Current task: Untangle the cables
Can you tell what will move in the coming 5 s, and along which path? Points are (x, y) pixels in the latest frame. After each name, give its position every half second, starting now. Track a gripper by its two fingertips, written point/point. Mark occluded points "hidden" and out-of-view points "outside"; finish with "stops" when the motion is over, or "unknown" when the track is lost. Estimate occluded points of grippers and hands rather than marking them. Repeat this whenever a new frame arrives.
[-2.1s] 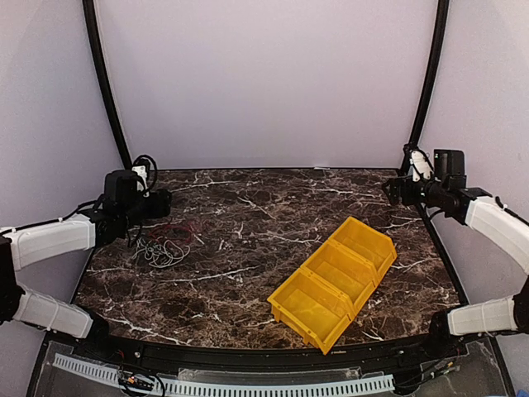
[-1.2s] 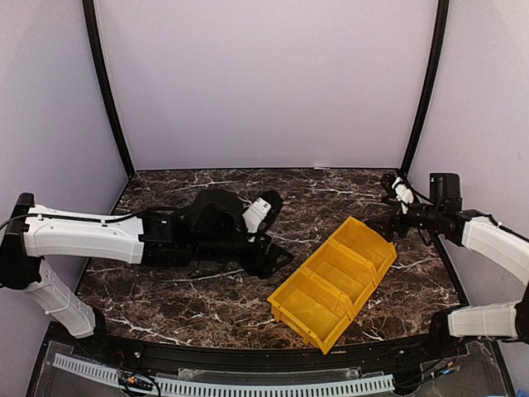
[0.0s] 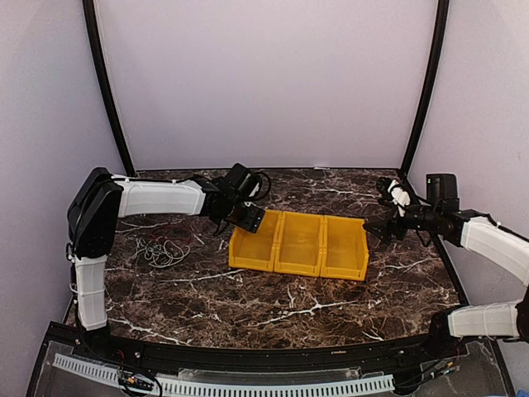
robot's left gripper: (238, 211)/(260, 222) (197, 185)/(226, 193) (148, 209)/(176, 208) (151, 224)/(169, 223) (162, 241)/(164, 241) (183, 239)/(193, 237) (153, 250)/(165, 247) (145, 248)/(153, 246) (154, 250)/(161, 249) (159, 249)/(159, 249) (164, 226)/(164, 226)
robot's right gripper: (364, 226)/(379, 202) (360, 234)/(373, 211) (357, 238)/(370, 214) (359, 235)/(371, 210) (359, 235)/(371, 210) (354, 241)/(365, 215) (351, 244)/(362, 217) (351, 244)/(362, 218) (351, 245)/(362, 218) (351, 245)/(362, 218) (346, 249)/(356, 221)

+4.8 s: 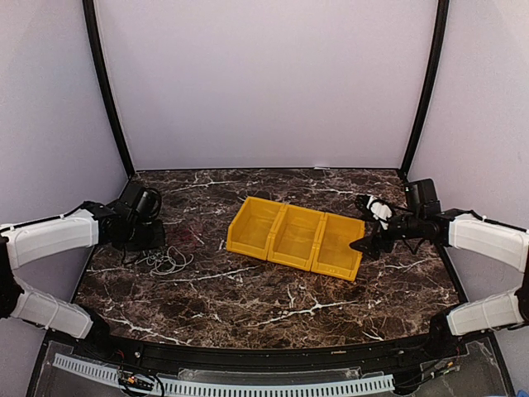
white cable: (165, 261) (165, 261) (179, 268) (179, 268) (179, 268) (171, 283) (168, 288) (165, 291) (172, 295) stops
red cable: (179, 236) (179, 237) (188, 246) (186, 249) hidden hidden hidden (186, 267) (195, 269) stops
dark green cable: (155, 252) (164, 249) (175, 243) (172, 242) (166, 236) (130, 184) (117, 166) (119, 160) (148, 193) (150, 197) (145, 193)
robot's left gripper: (159, 239)/(159, 239) (181, 222)/(181, 222) (174, 203)/(174, 203) (160, 197)/(160, 197) (145, 188)/(145, 188) (88, 84)/(88, 84) (63, 19)/(63, 19) (69, 10)/(69, 10) (117, 112)/(117, 112) (118, 117)/(118, 117) (107, 111)/(107, 111)
robot's right gripper: (351, 245)/(362, 219) (320, 242)/(325, 213) (234, 262)/(234, 233) (182, 267)/(187, 242) (170, 255)/(172, 250) (166, 265)/(167, 262) (166, 272)/(167, 269) (171, 288)/(174, 279) (173, 270)/(178, 248) (165, 281)/(168, 260) (153, 298)/(154, 288)

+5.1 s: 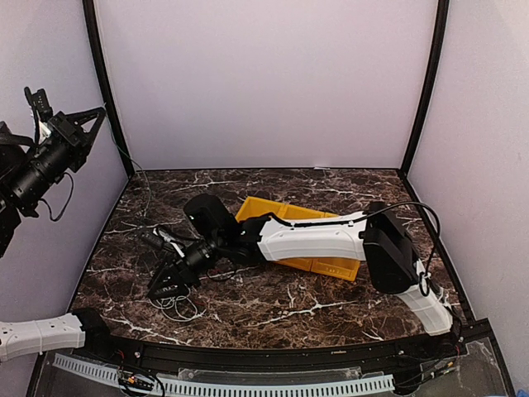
white cable: (173, 295) (173, 295) (173, 295) (188, 290) (199, 292) (199, 292) (197, 279) (197, 279) (196, 280) (191, 281) (187, 282)
red cable: (196, 270) (195, 268) (194, 266) (199, 264) (204, 260) (207, 256) (207, 251) (205, 253) (204, 257) stops
dark green cable: (145, 192) (159, 199) (175, 207) (199, 198) (205, 198) (203, 197) (190, 190) (189, 171) (211, 141) (269, 115) (275, 132)
robot's left gripper: (107, 111)/(107, 111) (104, 137)/(112, 124) (145, 229)/(157, 223) (167, 251)/(180, 251) (194, 257)/(211, 267) (196, 252)/(208, 259) (189, 262)/(198, 267) (191, 269)/(192, 269) (191, 273)/(191, 273) (185, 276)/(185, 276) (184, 249)/(203, 251)
robot's right gripper: (151, 296)/(152, 288) (172, 284)/(172, 284) (194, 238)/(194, 238) (192, 204)/(192, 204) (195, 202)/(196, 202) (194, 198)/(194, 198) (175, 206)/(175, 206) (168, 189)/(168, 188) (198, 133)/(197, 132) (270, 61)/(269, 61) (264, 103)/(264, 103)

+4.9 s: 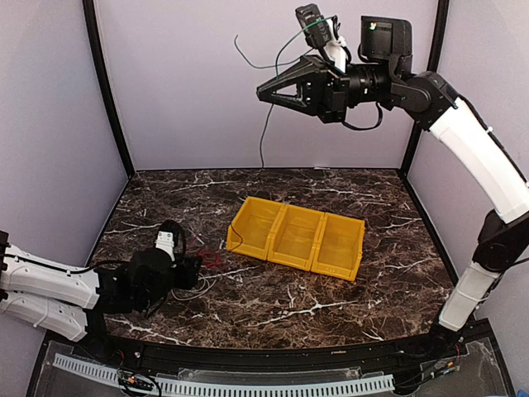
dark green cable: (265, 128) (316, 150) (339, 168) (345, 181) (354, 169) (364, 157) (358, 197) (355, 222) (351, 225) (348, 228) (343, 234)
robot's left gripper: (184, 256)/(201, 258) (195, 214)/(220, 223) (201, 154)/(229, 163) (181, 161)/(208, 170) (175, 155)/(202, 165) stops
robot's right gripper: (260, 93)/(260, 93) (302, 127)/(302, 127) (337, 148)/(337, 147) (343, 163)/(343, 163) (351, 173)/(351, 172) (358, 140)/(359, 139) (353, 180)/(353, 180) (348, 225)/(348, 225) (338, 224)/(338, 224) (328, 221)/(328, 221) (336, 232)/(336, 232)

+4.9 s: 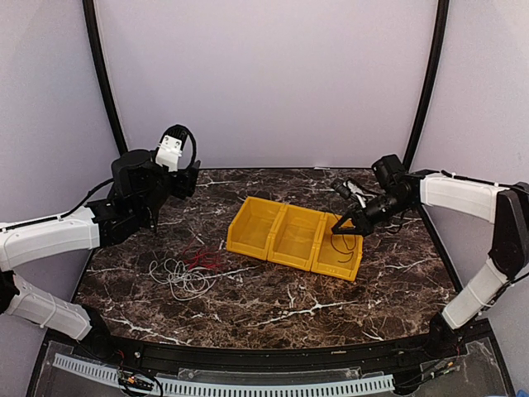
dark green cable: (344, 234) (340, 234) (337, 235) (336, 237) (336, 237) (337, 237) (338, 237) (341, 240) (342, 244) stops
robot's left gripper: (172, 152)/(199, 163) (172, 152)/(199, 163) (172, 152)/(199, 163) (210, 168)/(231, 184) (295, 221)/(314, 232) (324, 218)/(336, 221) (328, 222)/(328, 222) (341, 220)/(341, 220) (341, 241)/(341, 241) (333, 234)/(340, 236) (317, 227)/(331, 233)
robot's right gripper: (334, 231)/(334, 231) (343, 241)/(343, 241) (343, 258)/(345, 256) (346, 258)/(351, 252) (348, 256)/(354, 250) (349, 254)/(354, 248) (354, 256)/(359, 249) (371, 236)/(377, 226) (385, 204)/(393, 196) (376, 217)/(385, 209) (375, 217)/(382, 209)

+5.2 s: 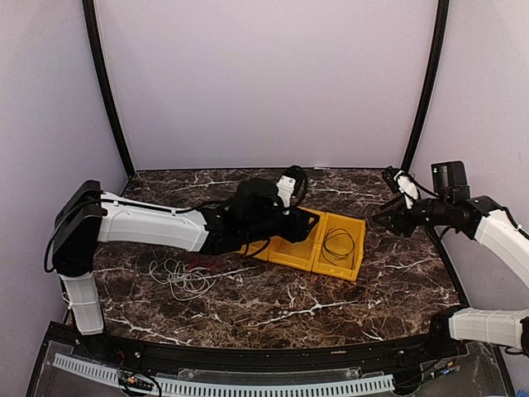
robot's left gripper: (299, 211)/(317, 218) (208, 238)/(230, 243) (162, 255)/(180, 248) (167, 268)/(177, 256) (169, 276)/(179, 264) (168, 265)/(175, 253) (172, 266)/(180, 253) (173, 264)/(180, 252) (174, 262)/(178, 255) (174, 257)/(176, 254) (167, 247)/(179, 240)
robot's right gripper: (374, 218)/(382, 209) (338, 223)/(342, 211) (251, 248)/(252, 237) (231, 262)/(232, 252) (232, 264)/(234, 254) (229, 279)/(229, 268) (240, 270)/(241, 259) (247, 258)/(248, 247) stops

